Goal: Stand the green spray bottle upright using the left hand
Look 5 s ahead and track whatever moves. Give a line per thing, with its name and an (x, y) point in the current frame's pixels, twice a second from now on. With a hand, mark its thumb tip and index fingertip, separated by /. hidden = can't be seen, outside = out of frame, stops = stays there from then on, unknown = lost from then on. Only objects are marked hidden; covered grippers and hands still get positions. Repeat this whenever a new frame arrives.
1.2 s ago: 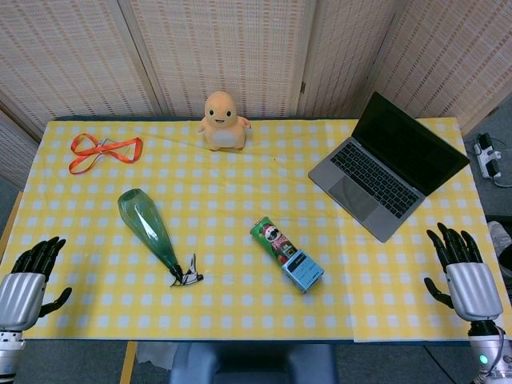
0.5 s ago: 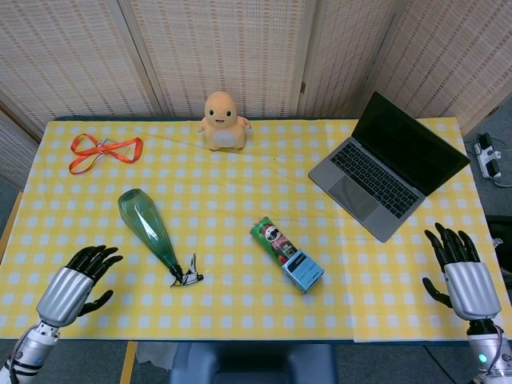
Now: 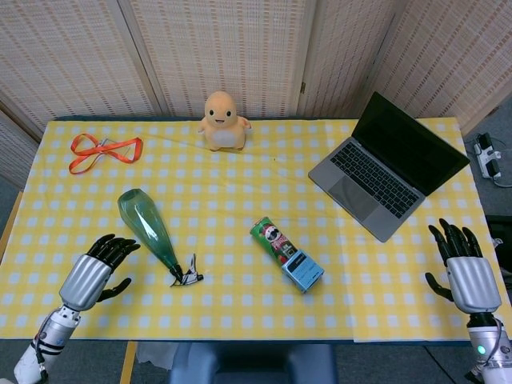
left robot hand: (130, 280)/(139, 246) (148, 276)/(160, 242) (158, 277)/(172, 242) (168, 276)/(185, 242) (179, 271)/(195, 235) (191, 262)/(210, 221) (189, 261)/(206, 223) (180, 272)/(194, 243) (177, 271)/(194, 243) (177, 261)/(195, 235) (174, 257)/(188, 233)
right robot hand: (427, 274)/(430, 226) (431, 274)/(434, 227) (435, 274)/(439, 226) (436, 275)/(440, 227) (442, 277)/(447, 228) (448, 281)/(456, 232) (444, 286)/(451, 237) (439, 292)/(442, 242) (438, 292)/(441, 243) (441, 290)/(445, 240) (442, 289)/(447, 239)

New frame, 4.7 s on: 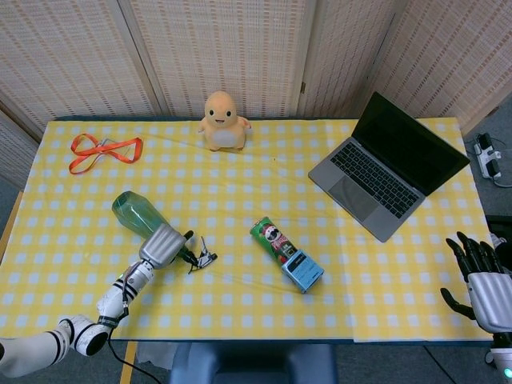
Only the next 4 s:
green spray bottle: (156, 228) (154, 226) (150, 207) (138, 214) (134, 236) stops
left robot hand: (176, 258)/(192, 233) (172, 257)/(186, 234) (146, 238)/(150, 205) (123, 239)/(130, 204) (123, 242)/(126, 222) (126, 241)/(128, 223) (128, 249)/(133, 210) (110, 250)/(109, 198) (98, 251)/(95, 191)
right robot hand: (442, 290)/(447, 239) (442, 289)/(446, 239) (441, 292)/(445, 242) (437, 295)/(439, 244) (434, 295)/(435, 245) stops

